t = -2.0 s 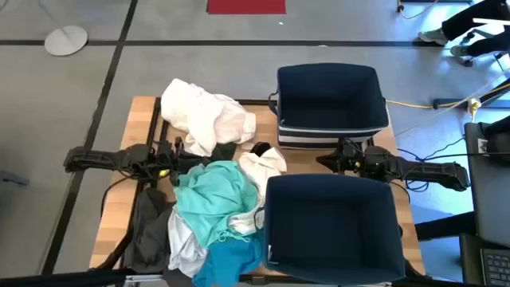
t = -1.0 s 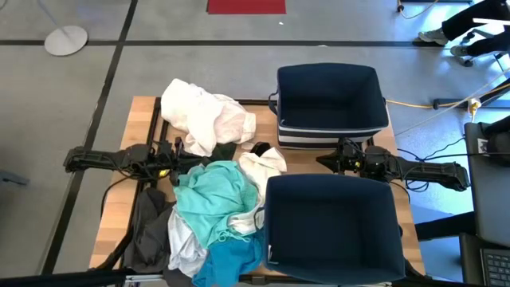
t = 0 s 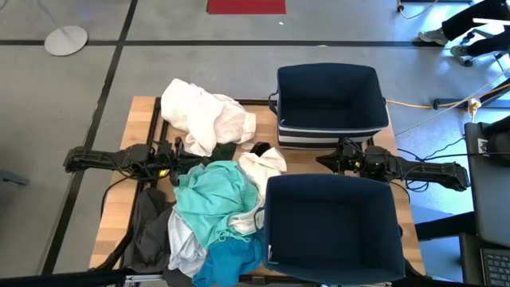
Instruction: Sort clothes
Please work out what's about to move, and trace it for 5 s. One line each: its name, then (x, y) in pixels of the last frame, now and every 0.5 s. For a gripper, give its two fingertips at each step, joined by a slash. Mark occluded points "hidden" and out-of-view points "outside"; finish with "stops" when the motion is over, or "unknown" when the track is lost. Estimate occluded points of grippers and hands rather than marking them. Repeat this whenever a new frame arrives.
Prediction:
robot's left gripper: (202, 159)/(202, 160) (202, 159)/(202, 160) (201, 158)/(201, 159) (194, 145)/(194, 146) (204, 126)/(205, 127) (214, 115)/(215, 117) (211, 105)/(215, 109) (209, 111)/(217, 117) (209, 117)/(217, 124) (213, 123)/(214, 124) (214, 115)/(214, 115)
robot's right gripper: (316, 159)/(316, 158) (316, 159)/(316, 158) (316, 159)/(316, 158) (316, 159)/(316, 158) (316, 159)/(316, 158) (318, 154)/(319, 153) (327, 147)/(327, 146) stops

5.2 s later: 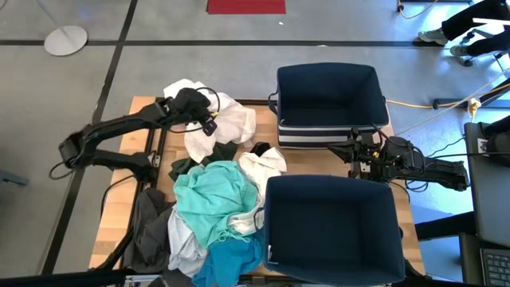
large white garment: (210, 117) (222, 121) (237, 130) (241, 136) (239, 139) (236, 140) (235, 142) (235, 144) (239, 141) (252, 127) (269, 110)
robot's left gripper: (213, 113)/(213, 113) (218, 111)/(218, 111) (228, 118)/(228, 118) (229, 125)/(230, 126) (230, 128)/(230, 129) (230, 129)/(230, 130) (231, 139)/(231, 140) (237, 139)/(237, 140) (239, 134)/(239, 137) (217, 117)/(219, 129) (213, 123)/(215, 134)
robot's right gripper: (327, 146)/(327, 145) (335, 138)/(335, 137) (325, 130)/(325, 129) (288, 131)/(288, 127) (261, 144)/(262, 123) (246, 140)/(250, 119) (236, 151)/(236, 129) (231, 159)/(229, 137) (230, 145)/(230, 144) (241, 129)/(241, 127) (281, 83)/(282, 81)

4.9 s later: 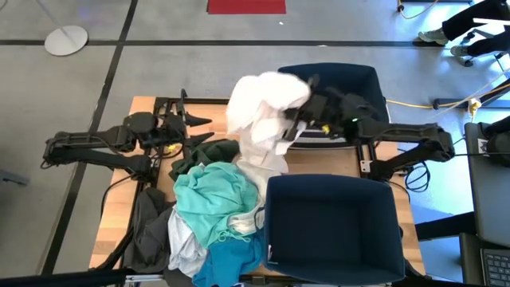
large white garment: (264, 115) (302, 81) (344, 54) (339, 83) (328, 100) (326, 103) (318, 104) stops
robot's left gripper: (212, 122)/(214, 133) (218, 130)/(221, 140) (217, 132)/(220, 142) (217, 132)/(220, 142) (217, 132)/(220, 141) (217, 132)/(220, 142) (217, 133)/(220, 142) (219, 138)/(221, 148) (222, 154)/(222, 164) (227, 184)/(225, 196) (222, 200)/(221, 211)
robot's right gripper: (273, 91)/(274, 89) (326, 45)/(327, 44) (368, 20)/(370, 19) (348, 52)/(350, 51) (328, 83)/(330, 82) (322, 91)/(329, 86) (326, 86)/(340, 76) (311, 129)/(317, 113) (308, 177)/(309, 157) (308, 213)/(307, 192) (307, 235)/(304, 214)

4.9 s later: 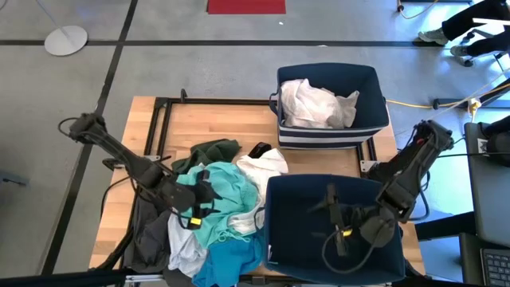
turquoise garment: (214, 200) (215, 200) (216, 201) (219, 204) (223, 200) (226, 187) (229, 174) (233, 164) stops
small light grey cloth: (247, 217) (247, 217) (247, 217) (248, 221) (249, 219) (250, 206) (252, 193) (254, 184) hidden hidden hidden
robot's left gripper: (222, 200)/(221, 211) (223, 195)/(222, 206) (224, 200)/(223, 206) (225, 211)/(225, 211) (224, 199)/(224, 199) (217, 179)/(217, 180) (218, 165)/(218, 166) (228, 155)/(228, 156) (232, 155)/(233, 156) (235, 163)/(235, 164) (236, 157)/(236, 159)
robot's right gripper: (308, 234)/(305, 212) (304, 237)/(302, 216) (303, 235)/(302, 214) (303, 235)/(302, 214) (302, 231)/(301, 210) (297, 221)/(299, 199) (282, 192)/(287, 172) (258, 169)/(262, 148) (239, 165)/(241, 145) (236, 164)/(238, 147) (236, 156)/(237, 153)

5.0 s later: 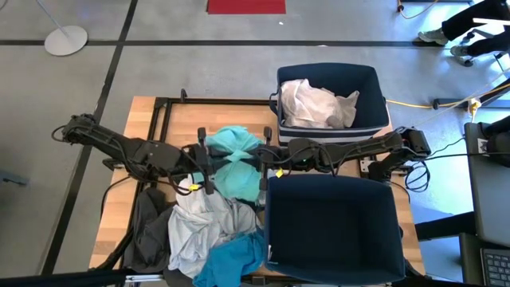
turquoise garment: (232, 163) (233, 148) (235, 133) (272, 152) (308, 170) (328, 196) (326, 217) (319, 220) (316, 220) (313, 221) (311, 223)
small light grey cloth: hidden hidden (263, 158) (297, 179) (331, 200) (352, 225) (352, 237) (344, 236) stops
robot's left gripper: (236, 157)/(236, 159) (220, 146)/(221, 158) (206, 146)/(208, 157) (205, 154)/(206, 165) (209, 165)/(210, 175) (211, 168)/(213, 178) (211, 168)/(213, 178) (211, 168)/(213, 178) (211, 168)/(213, 178) (211, 168)/(213, 178) (216, 170)/(217, 180)
robot's right gripper: (236, 156)/(237, 153) (235, 147)/(236, 145) (239, 125)/(240, 123) (268, 123)/(269, 121) (323, 156)/(324, 154) (353, 191)/(354, 189) (337, 219)/(338, 216) (316, 218)/(316, 216) (309, 210)/(309, 208) (307, 223)/(311, 209) (309, 225)/(312, 207)

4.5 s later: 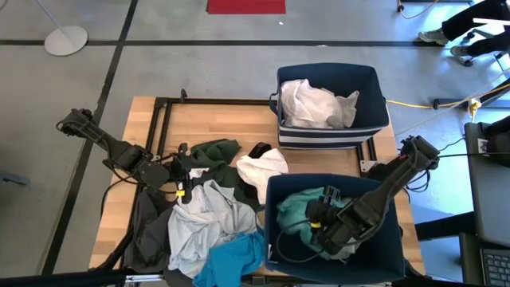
small white cloth: (262, 171) (262, 171) (262, 171) (262, 171) (263, 173) (255, 174) (245, 176) (241, 171) (237, 170) (232, 170) (235, 162)
robot's left gripper: (211, 168)/(213, 178) (216, 170)/(217, 180) (238, 173)/(239, 182) (250, 170)/(251, 179) (251, 178)/(251, 180) (244, 177)/(244, 178) (235, 173)/(235, 173) (234, 163)/(234, 164) (233, 164)/(233, 165) (233, 167)/(233, 168) (233, 161)/(232, 169)
robot's right gripper: (307, 223)/(311, 209) (309, 225)/(312, 207) (310, 227)/(312, 207) (310, 226)/(311, 206) (309, 225)/(310, 205) (311, 236)/(309, 215) (285, 199)/(288, 177) (251, 175)/(255, 156) (240, 179)/(242, 161) (240, 171)/(240, 169) (241, 162)/(242, 162)

